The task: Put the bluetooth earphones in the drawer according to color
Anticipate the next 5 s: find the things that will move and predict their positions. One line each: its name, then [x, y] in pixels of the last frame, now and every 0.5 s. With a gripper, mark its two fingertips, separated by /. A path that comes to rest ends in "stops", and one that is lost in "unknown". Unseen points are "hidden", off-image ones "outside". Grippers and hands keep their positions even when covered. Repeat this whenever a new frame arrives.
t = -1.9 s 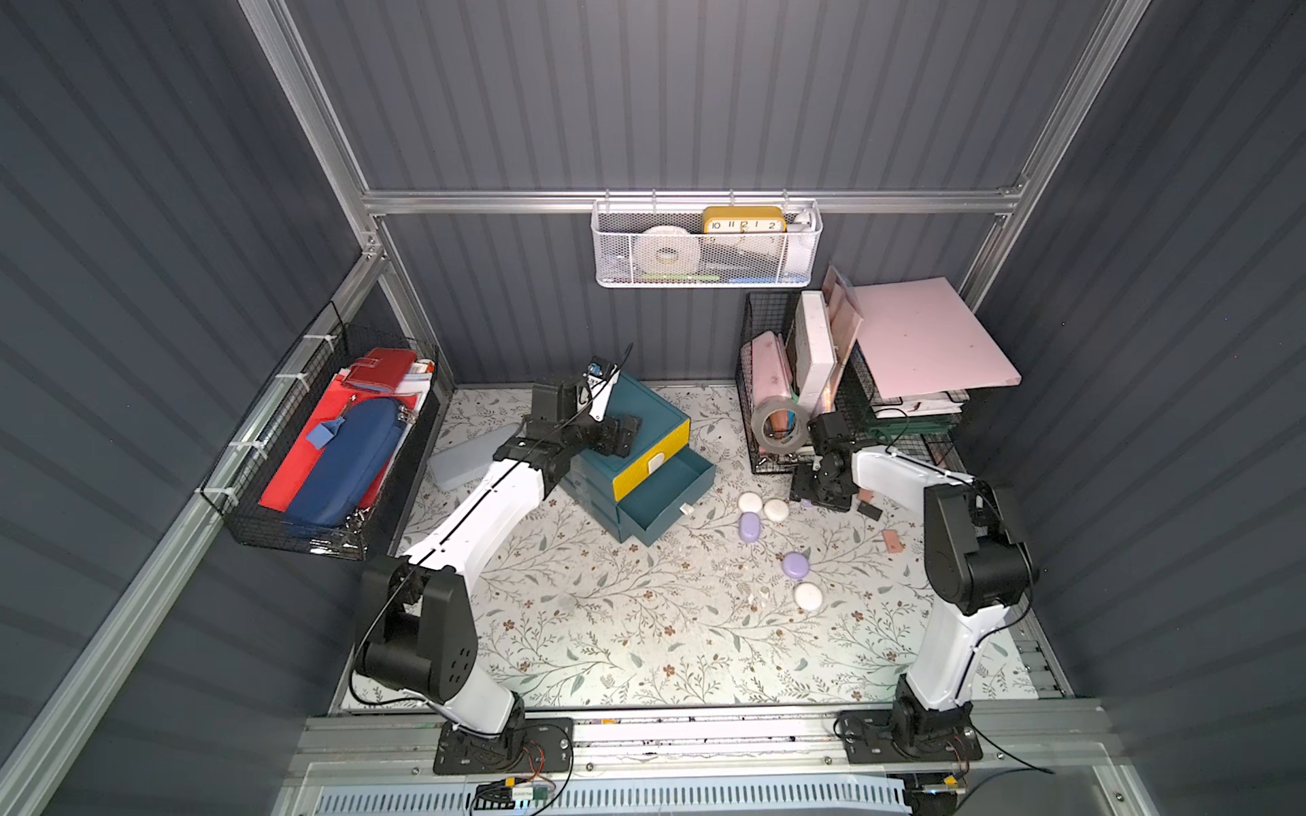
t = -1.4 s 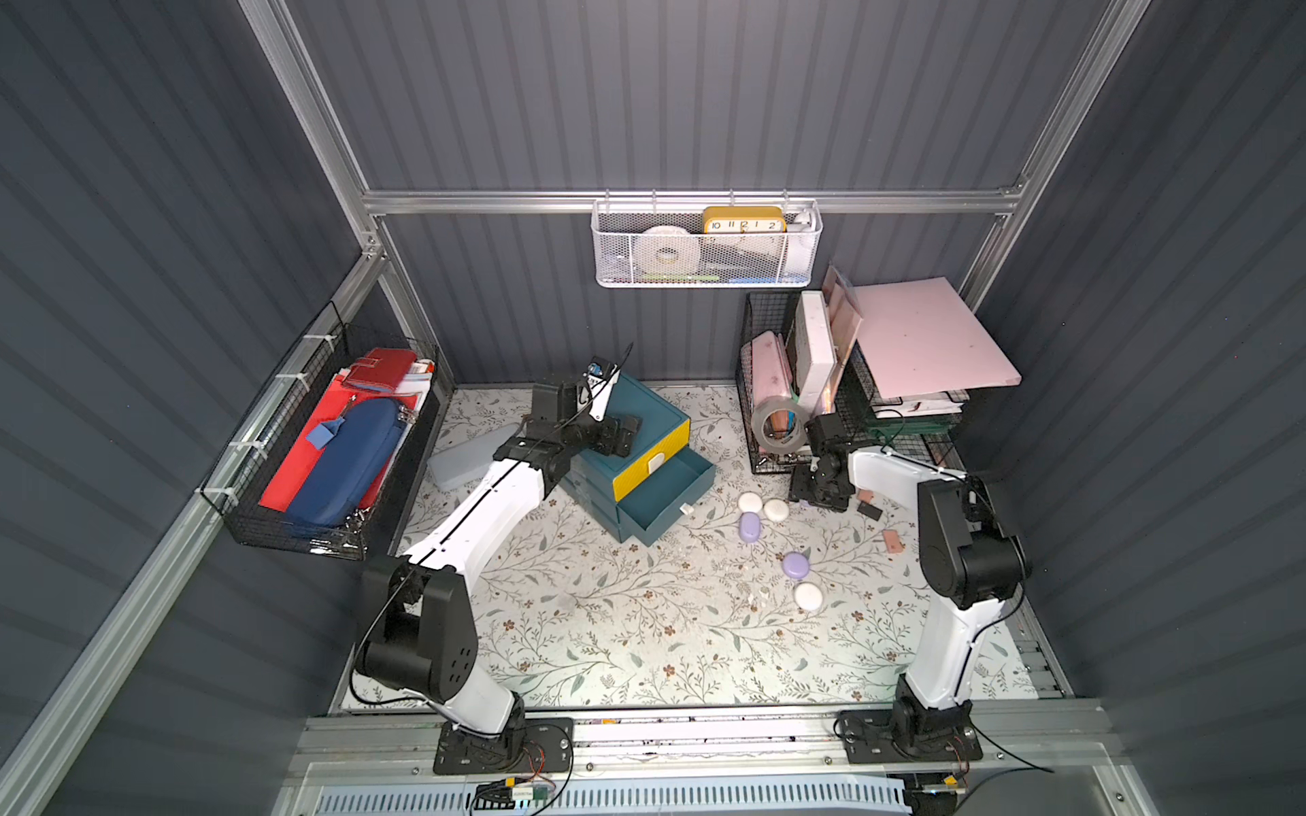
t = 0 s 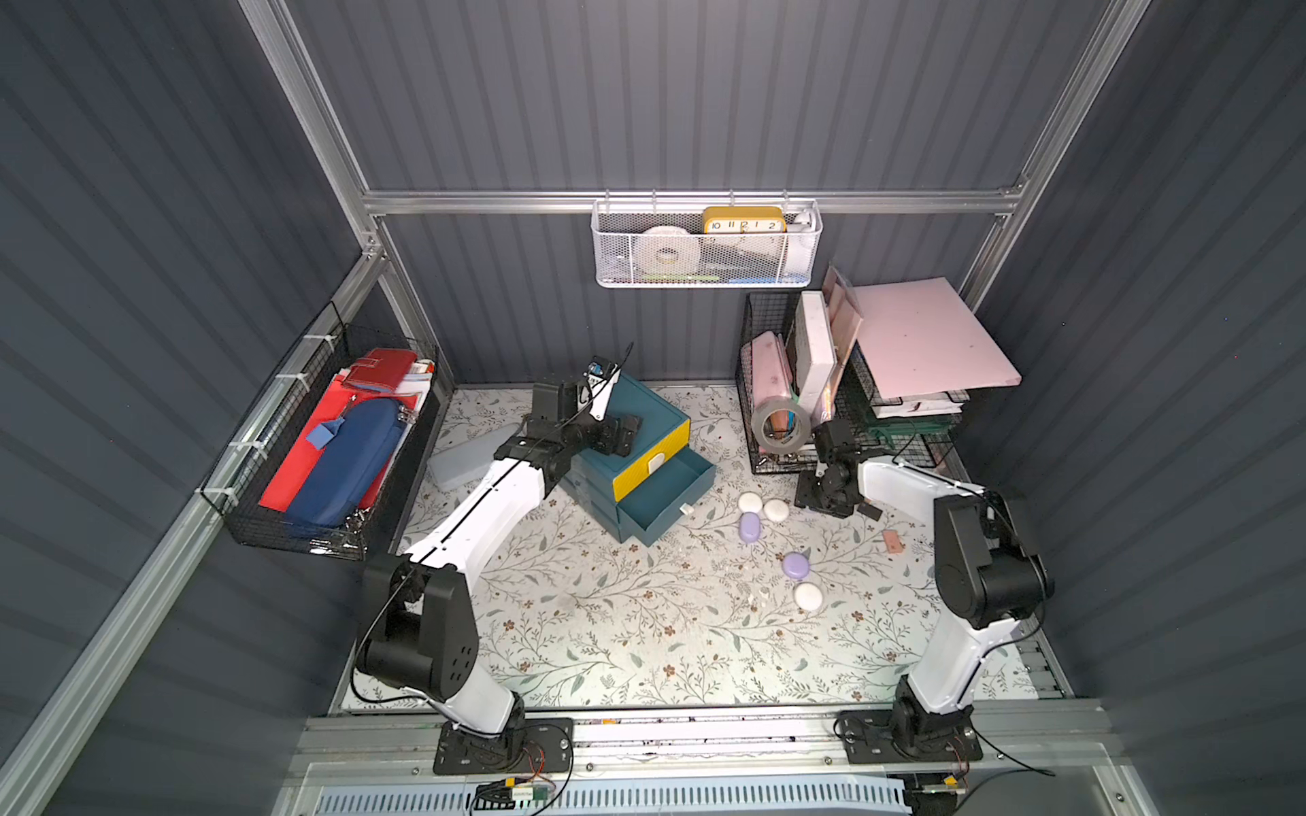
purple earphone case: hidden [747, 471] [700, 459] [686, 464] [677, 469] [674, 474] stops
right gripper: [798, 502]/[820, 508] [743, 465]/[753, 483] [696, 451]/[706, 471] [682, 456]/[692, 475] [686, 466]/[696, 485] [719, 485]/[728, 505] [752, 503]/[761, 525] [770, 532]/[792, 546] [773, 558]/[806, 561] [775, 568]/[811, 566] [779, 568]/[812, 567]

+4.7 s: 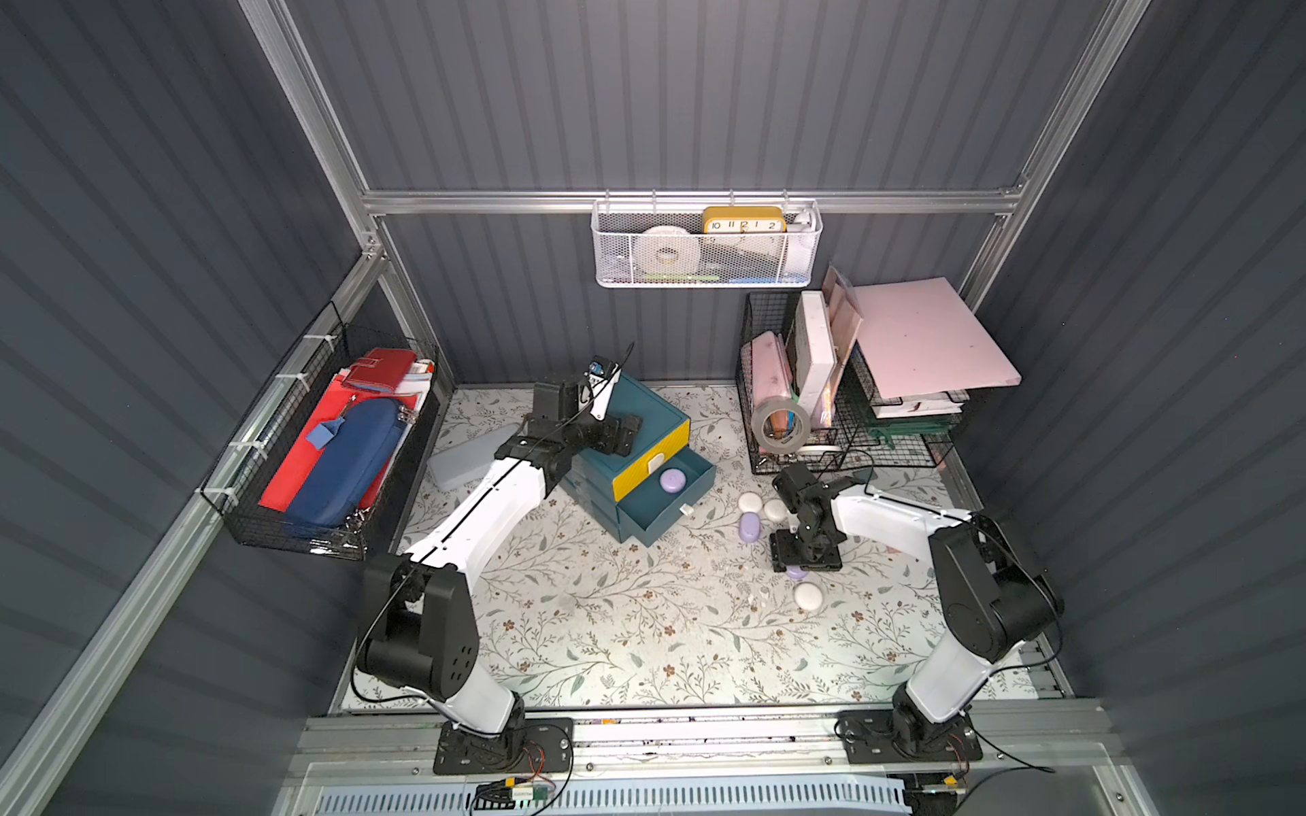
purple earphone case: [796, 565] [799, 567] [799, 566] [766, 509] [712, 455] [688, 463] [675, 471] stops
right gripper: [776, 569]/[812, 567] [781, 568]/[812, 567] [784, 566]/[811, 565] [757, 506]/[775, 515] [708, 447]/[718, 465] [684, 455]/[694, 473] [674, 460]/[686, 480] [687, 458]/[701, 480] [733, 452]/[744, 478] [746, 495]/[761, 512] [745, 518]/[770, 525]

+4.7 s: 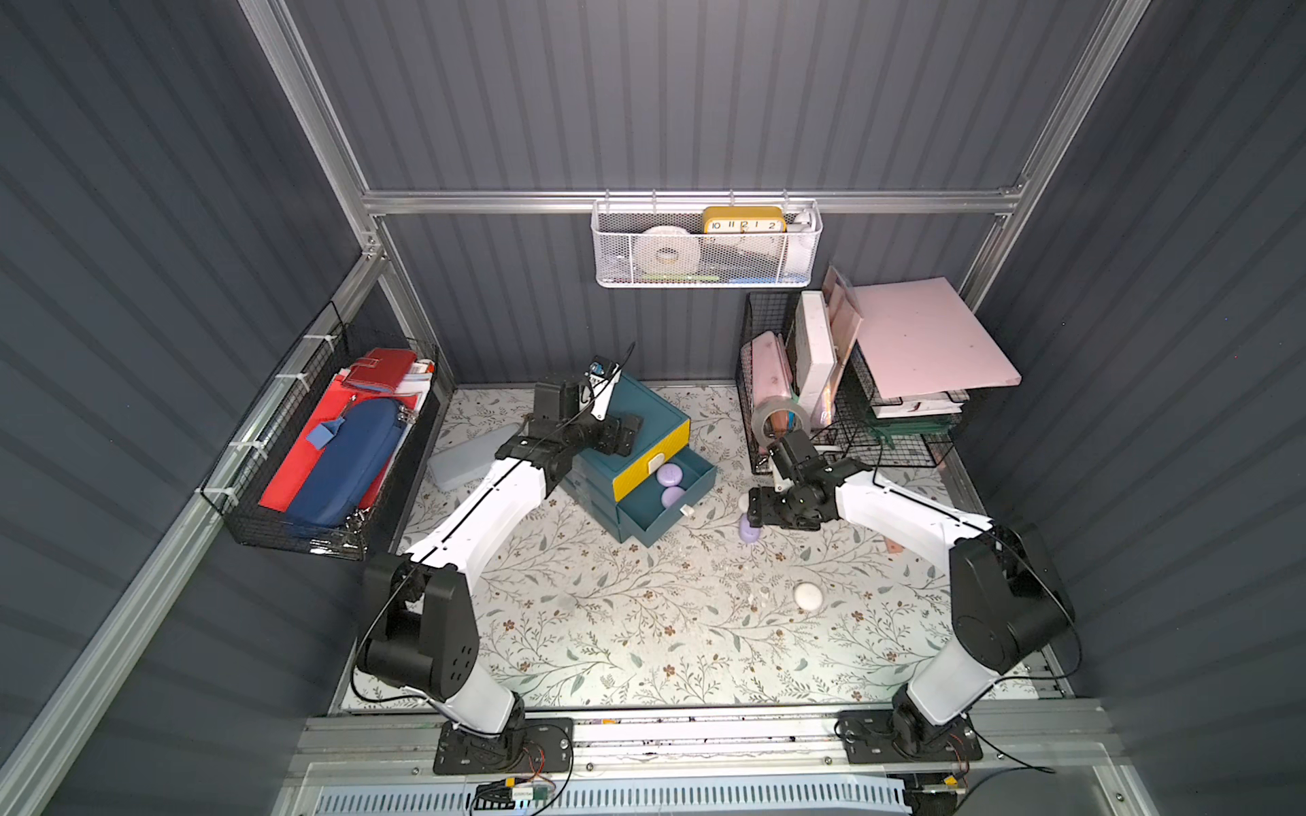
purple oval earphone case: [749, 526] [749, 526] [749, 526] [749, 526] [749, 526] [749, 526] [749, 526] [749, 526] [749, 524] [704, 479] [688, 467]
right gripper: [751, 512]/[767, 526] [741, 522]/[771, 524] [735, 526]/[769, 528] [735, 530]/[769, 530] [736, 532]/[769, 530] [739, 530]/[765, 530] [739, 530]/[763, 530] [739, 530]/[761, 530] [741, 528]/[761, 528] [698, 473]/[710, 490] [682, 461]/[694, 477]

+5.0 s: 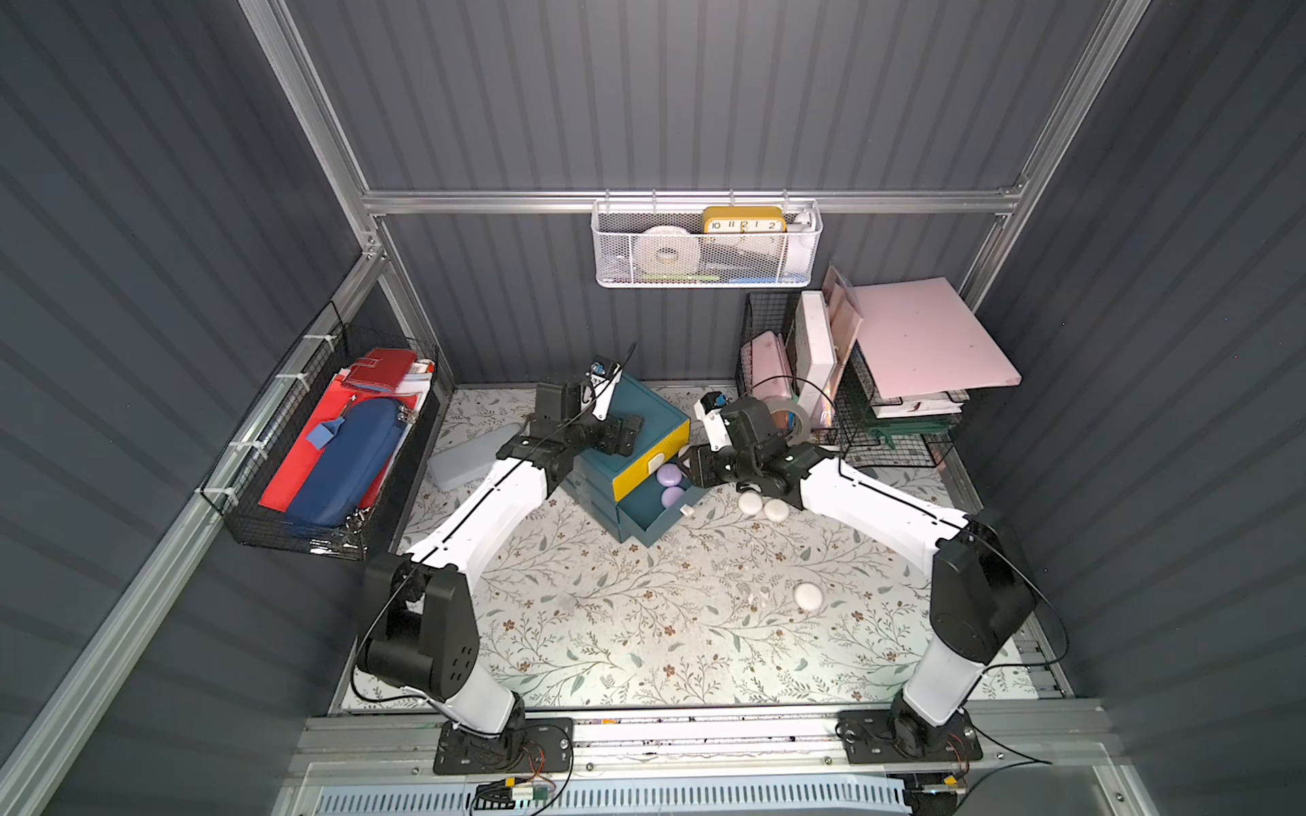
teal drawer with white tab: [665, 492] [665, 492] [665, 492] [665, 492] [665, 492] [665, 492] [657, 486] [643, 473] stops
right gripper: [682, 461]/[694, 477] [678, 465]/[688, 481] [678, 462]/[689, 485] [706, 468]/[720, 494] [710, 494]/[723, 518] [700, 504]/[712, 522] [684, 490]/[692, 502] [673, 479]/[680, 490] [667, 471]/[673, 481] [676, 476]/[682, 486] [676, 488]/[684, 501]

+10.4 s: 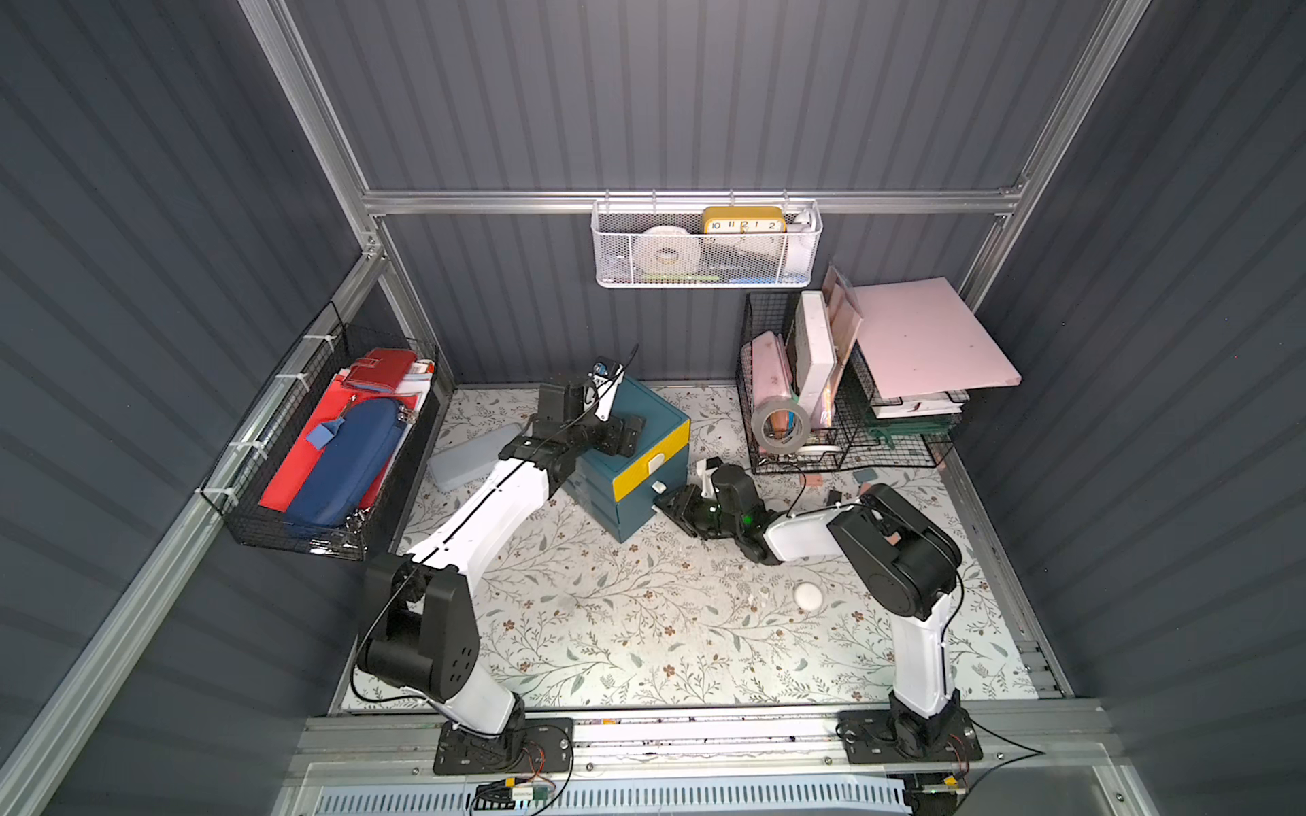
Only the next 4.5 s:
teal drawer with white tab: [639, 490] [639, 490] [639, 490] [650, 500] [662, 510] stops
right gripper: [655, 498]/[665, 512] [657, 502]/[664, 512] [659, 506]/[663, 512] [672, 516]/[676, 520] [685, 525]/[689, 530] [690, 528]/[696, 537] [692, 516]/[704, 534] [757, 512]/[769, 530] [790, 588]/[818, 594] [786, 596]/[820, 606]

